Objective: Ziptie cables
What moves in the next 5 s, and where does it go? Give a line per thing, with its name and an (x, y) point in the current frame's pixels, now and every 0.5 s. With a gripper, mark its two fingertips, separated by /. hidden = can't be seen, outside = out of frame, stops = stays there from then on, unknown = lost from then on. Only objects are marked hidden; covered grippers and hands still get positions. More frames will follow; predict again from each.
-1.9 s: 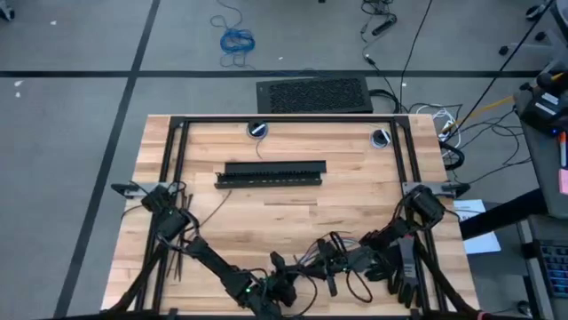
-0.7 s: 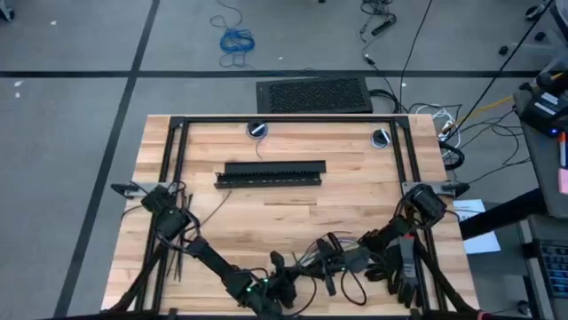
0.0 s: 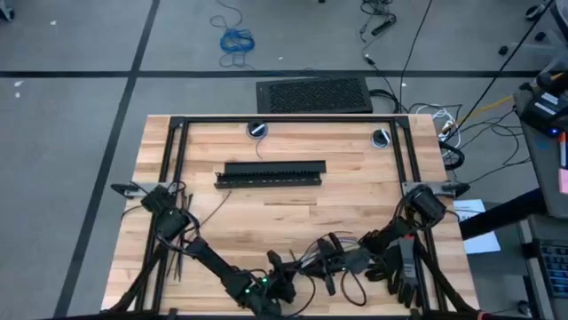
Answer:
black zip tie: (296, 261) (294, 260) (294, 264) (295, 266) (294, 267) (293, 267) (293, 269) (292, 272) stops
left gripper: (296, 265)/(298, 268) (296, 262)/(298, 265) (297, 262)/(299, 264) (297, 262)/(300, 264) (298, 264)/(300, 267) (299, 268)/(301, 271) (299, 271)/(301, 273) (294, 272)/(296, 274) (292, 271)/(294, 274) (288, 269)/(291, 272) (279, 266)/(283, 271)
right gripper: (297, 268)/(298, 270) (297, 268)/(298, 270) (298, 271)/(299, 274) (299, 272)/(301, 278) (299, 271)/(302, 279) (298, 271)/(300, 277) (295, 267)/(296, 270) (293, 261)/(294, 263) (292, 257)/(293, 260) stops

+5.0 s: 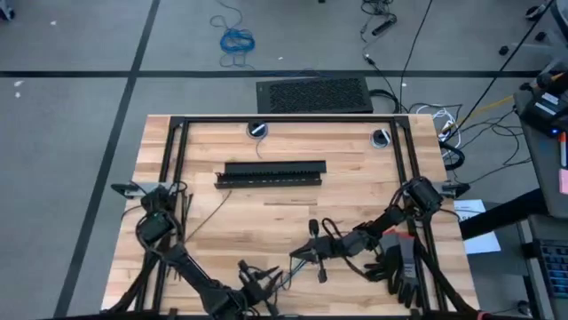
multicolored cable bundle: (313, 260) (313, 260) (312, 258) (309, 254) (302, 246) (299, 243) (296, 241) (296, 241) (295, 243) stops
black zip tie: (288, 272) (288, 270) (287, 267) (285, 260) (281, 248) (281, 242) (283, 239) (284, 239) (285, 244) (286, 245) (289, 249)
left gripper: (279, 266)/(283, 271) (286, 267)/(289, 270) (291, 260)/(295, 264) (290, 254)/(295, 260) (284, 248)/(288, 252) (282, 249)/(285, 250) (282, 247)/(285, 249) (284, 244)/(288, 247) (283, 247)/(289, 252) (285, 243)/(288, 246) (281, 247)/(284, 249)

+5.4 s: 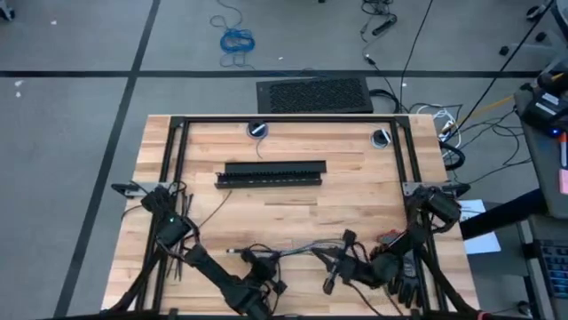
multicolored cable bundle: (293, 251) (295, 258) (296, 261) (298, 262) stops
right gripper: (311, 248)/(311, 251) (321, 240)/(320, 243) (327, 246)/(325, 251) (325, 256)/(323, 264) (305, 253)/(304, 259) (298, 249)/(296, 255) (292, 248)/(291, 254) (287, 253)/(286, 258) (284, 254)/(284, 257) (291, 256)/(289, 263) (292, 254)/(290, 261)

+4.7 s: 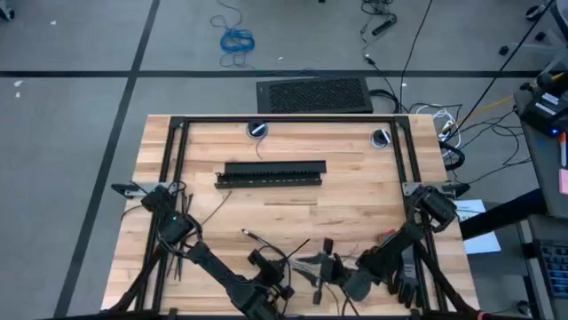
black zip tie: (293, 253) (295, 251) (295, 252) (294, 257) (292, 259) (291, 258) (292, 256) (293, 253) (294, 249) (295, 244) (296, 240)
left gripper: (284, 258)/(287, 260) (285, 258)/(287, 260) (285, 258)/(288, 260) (285, 258)/(288, 260) (285, 258)/(288, 260) (285, 258)/(288, 260) (287, 257)/(289, 259) (289, 256)/(291, 258) (290, 252)/(293, 254) (291, 245)/(294, 247) (291, 241)/(294, 243)
right gripper: (296, 259)/(293, 268) (290, 251)/(288, 256) (291, 247)/(290, 250) (292, 254)/(291, 258) (291, 257)/(291, 262) (290, 253)/(290, 256) (292, 248)/(292, 250) (295, 242)/(295, 244) (298, 234)/(298, 237) (301, 225)/(299, 228) (302, 221)/(301, 223)

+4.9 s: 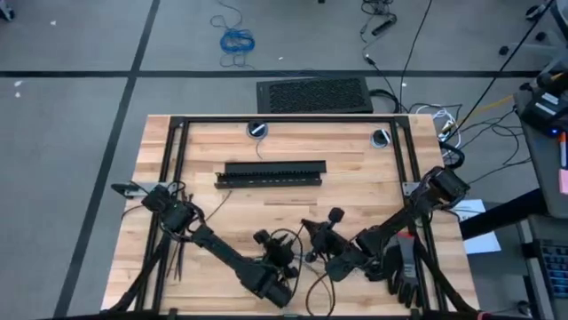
multicolored cable bundle: (310, 263) (303, 261) (300, 260) (299, 260) (299, 260) (299, 260) (299, 260) (299, 257) stops
black zip tie: (296, 239) (295, 244) (294, 251) (294, 259) (293, 259) (290, 253) stops
left gripper: (292, 239)/(295, 241) (288, 246)/(292, 249) (285, 253)/(290, 257) (284, 260)/(289, 265) (271, 274)/(275, 280) (275, 266)/(279, 272) (285, 260)/(290, 266) (287, 252)/(293, 257) (285, 249)/(291, 252) stops
right gripper: (303, 219)/(301, 221) (301, 228)/(300, 231) (299, 238)/(298, 241) (296, 249)/(296, 252) (296, 254)/(295, 257) (291, 245)/(290, 247) (291, 239)/(290, 242) (292, 244)/(291, 246) (292, 245)/(291, 248) (292, 248)/(291, 251) (293, 251)/(293, 254)

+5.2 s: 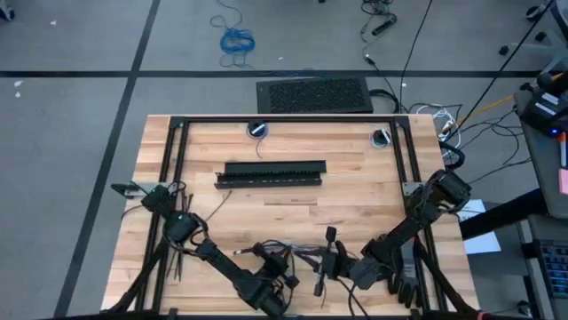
black zip tie: (291, 249) (293, 250) (295, 249) (296, 248) (298, 241) (294, 251) (289, 269) (287, 276) stops
left gripper: (288, 247)/(291, 249) (290, 249)/(293, 251) (289, 251)/(292, 252) (285, 263)/(288, 264) (284, 263)/(286, 264) (277, 261)/(280, 262) (266, 262)/(269, 264) (252, 246)/(255, 247) (236, 218)/(239, 220) (226, 194)/(229, 196) (238, 187)/(240, 189)
right gripper: (294, 251)/(293, 253) (303, 248)/(302, 251) (307, 246)/(307, 249) (304, 238)/(304, 241) (307, 227)/(302, 236) (312, 245)/(306, 255) (315, 251)/(309, 262) (316, 237)/(311, 246) (314, 210)/(312, 216) (311, 189)/(311, 191) (299, 189)/(299, 192)

